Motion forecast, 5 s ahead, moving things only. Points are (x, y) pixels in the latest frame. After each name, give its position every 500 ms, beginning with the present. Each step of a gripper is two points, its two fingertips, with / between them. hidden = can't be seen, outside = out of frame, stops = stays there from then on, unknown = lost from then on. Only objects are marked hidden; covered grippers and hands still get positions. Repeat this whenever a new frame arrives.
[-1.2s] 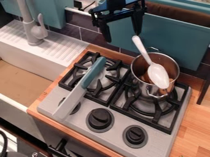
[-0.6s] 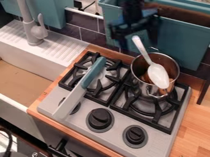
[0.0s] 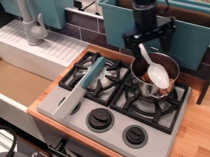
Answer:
white plastic spoon: (153, 66) (153, 66) (153, 66) (153, 66) (153, 66) (153, 66) (154, 62) (156, 54) (158, 45) (130, 34) (102, 31)
black robot gripper: (139, 61)/(166, 52) (143, 63)/(171, 56) (140, 64)/(166, 57) (140, 66)/(167, 58) (141, 67)/(167, 60) (143, 68)/(167, 62) (147, 65)/(161, 62) (150, 58)/(161, 55) (152, 51)/(160, 49) (125, 37)/(135, 35) (97, 33)/(108, 31)

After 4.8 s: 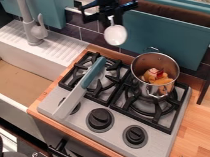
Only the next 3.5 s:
white plastic spoon: (114, 28) (96, 50) (94, 75) (102, 92) (104, 96) (111, 101) (114, 104) (114, 104)
black robot gripper: (108, 29)/(119, 26) (93, 52)/(103, 50) (91, 77)/(100, 76) (98, 92)/(107, 92) (99, 96)/(109, 96) (96, 96)/(116, 96) (92, 85)/(122, 83) (96, 72)/(127, 69)

